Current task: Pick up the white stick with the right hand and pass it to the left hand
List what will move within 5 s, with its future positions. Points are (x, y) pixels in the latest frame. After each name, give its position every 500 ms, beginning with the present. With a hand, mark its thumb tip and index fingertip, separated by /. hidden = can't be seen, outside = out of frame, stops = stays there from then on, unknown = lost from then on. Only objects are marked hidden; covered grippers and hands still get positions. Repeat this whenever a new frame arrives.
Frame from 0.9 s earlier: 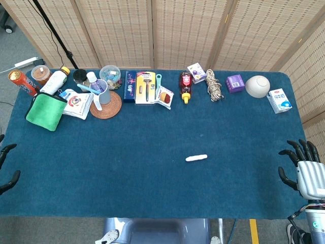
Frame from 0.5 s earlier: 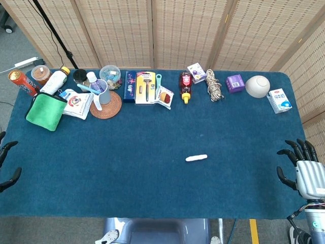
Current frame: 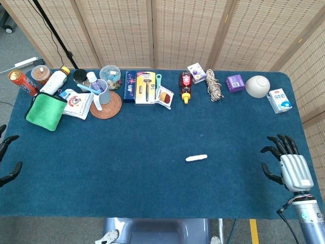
white stick: (197, 158) (197, 158) (197, 158) (197, 158) (197, 158) (197, 158) (196, 159) (195, 158) (190, 157) (182, 157) (177, 157)
left robot hand: (21, 163)/(18, 137) (27, 158)/(27, 132) (30, 159)/(30, 133) (29, 160)/(29, 134) (27, 161)/(27, 136) (25, 161)/(24, 136) (22, 162)/(22, 136) (35, 161)/(37, 138) (76, 157)/(82, 141) (119, 159)/(127, 148) (141, 165)/(150, 156)
right robot hand: (264, 164)/(262, 151) (236, 159)/(233, 149) (206, 158)/(201, 148) (205, 158)/(201, 150) (204, 159)/(201, 152) (204, 159)/(202, 154) (203, 160)/(201, 155) (202, 159)/(201, 154) (197, 159)/(196, 154) (190, 159)/(189, 154) (185, 159)/(184, 154)

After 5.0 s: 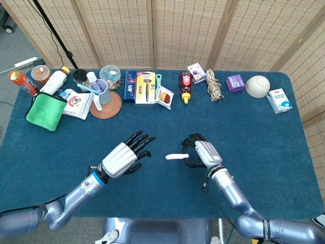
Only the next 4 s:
white stick: (177, 157) (174, 159) (172, 161) (171, 162) (172, 163) (172, 163) (172, 163) (171, 161) (171, 158)
left robot hand: (141, 165)/(150, 156) (151, 164)/(160, 155) (157, 165)/(166, 157) (161, 165)/(168, 158) (163, 166)/(169, 160) (164, 166)/(169, 161) (164, 166)/(168, 160) (162, 164)/(166, 159) (157, 160)/(161, 155)
right robot hand: (185, 159)/(184, 154) (181, 161)/(180, 156) (179, 163)/(179, 158) (179, 164)/(178, 159) (179, 165)/(178, 160) (179, 165)/(178, 160) (179, 165)/(178, 160) (180, 164)/(180, 159) (185, 161)/(185, 156)

